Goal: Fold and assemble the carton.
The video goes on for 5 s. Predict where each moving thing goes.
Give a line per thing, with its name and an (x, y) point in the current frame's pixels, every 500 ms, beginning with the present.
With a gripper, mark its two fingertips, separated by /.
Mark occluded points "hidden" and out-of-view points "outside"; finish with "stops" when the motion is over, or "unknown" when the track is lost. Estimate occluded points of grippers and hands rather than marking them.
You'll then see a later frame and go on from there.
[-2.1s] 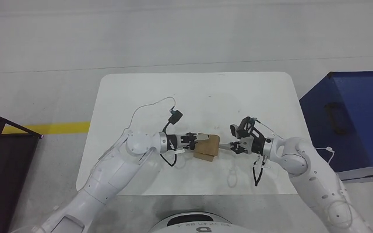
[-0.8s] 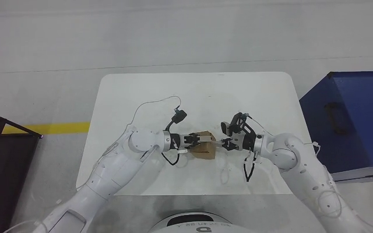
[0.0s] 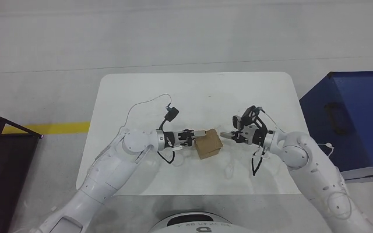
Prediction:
brown cardboard carton: (208, 144) (209, 144) (211, 143) (212, 140) (208, 133) (204, 135) (199, 136) (200, 136) (203, 135) stops
robot's left gripper: (191, 139)/(206, 132) (195, 143)/(207, 137) (195, 142)/(207, 136) (192, 140)/(204, 133) (194, 137)/(204, 127) (178, 131)/(184, 116) (178, 134)/(186, 119) (190, 127)/(201, 118) stops
robot's right gripper: (220, 137)/(232, 119) (215, 144)/(224, 128) (212, 136)/(215, 133) (214, 131)/(217, 127) (225, 131)/(234, 123) (202, 157)/(206, 135) (210, 137)/(217, 127) (210, 138)/(220, 124) (212, 135)/(223, 121) (217, 134)/(230, 120) (213, 133)/(225, 120)

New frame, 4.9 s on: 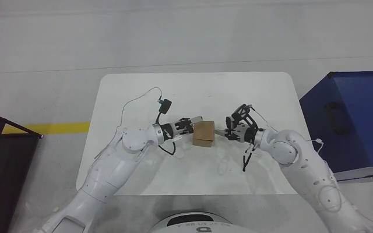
robot's left gripper: (191, 126)/(202, 118) (192, 126)/(203, 118) (192, 127)/(204, 121) (195, 126)/(204, 122) (195, 127)/(206, 123) (195, 129)/(208, 125) (195, 132)/(209, 129) (195, 133)/(209, 131) (195, 133)/(208, 131) (193, 131)/(209, 127) (175, 131)/(185, 119)
robot's right gripper: (214, 133)/(226, 120) (210, 134)/(221, 122) (211, 134)/(223, 122) (213, 132)/(226, 119) (223, 130)/(240, 115) (215, 135)/(230, 119) (216, 136)/(230, 120) (223, 134)/(241, 116) (214, 137)/(231, 119) (214, 130)/(230, 114) (204, 131)/(204, 131)

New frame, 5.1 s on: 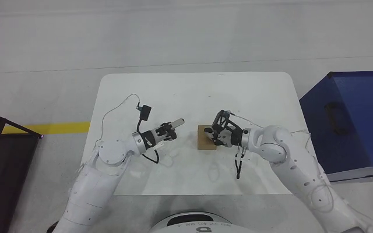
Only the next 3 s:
brown cardboard carton: (207, 137) (206, 137) (204, 137) (203, 137) (202, 135) (202, 133) (202, 132)
robot's left gripper: (174, 132)/(184, 120) (176, 131)/(185, 120) (175, 133)/(185, 121) (177, 134)/(187, 123) (171, 139)/(180, 127) (180, 137)/(192, 125) (186, 127)/(199, 114)
robot's right gripper: (203, 133)/(203, 133) (203, 134)/(204, 134) (234, 128)/(234, 128) (223, 136)/(223, 136) (205, 136)/(206, 136) (216, 127)/(216, 127) (219, 122)/(219, 122)

